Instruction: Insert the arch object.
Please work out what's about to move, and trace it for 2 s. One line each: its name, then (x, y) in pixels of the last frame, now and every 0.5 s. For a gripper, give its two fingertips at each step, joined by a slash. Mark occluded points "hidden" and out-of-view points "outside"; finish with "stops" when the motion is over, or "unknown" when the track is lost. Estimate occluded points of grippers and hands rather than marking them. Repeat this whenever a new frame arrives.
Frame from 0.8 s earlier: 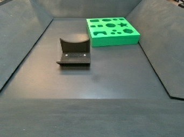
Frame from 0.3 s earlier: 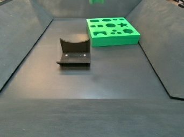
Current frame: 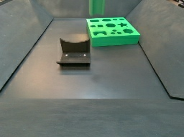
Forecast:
green arch block: (97, 5) (97, 14) (99, 22) (99, 26) (99, 29)
robot gripper: outside (89, 9)/(106, 8) (91, 17)/(107, 16) (91, 22)/(106, 21) (91, 27)/(106, 26)

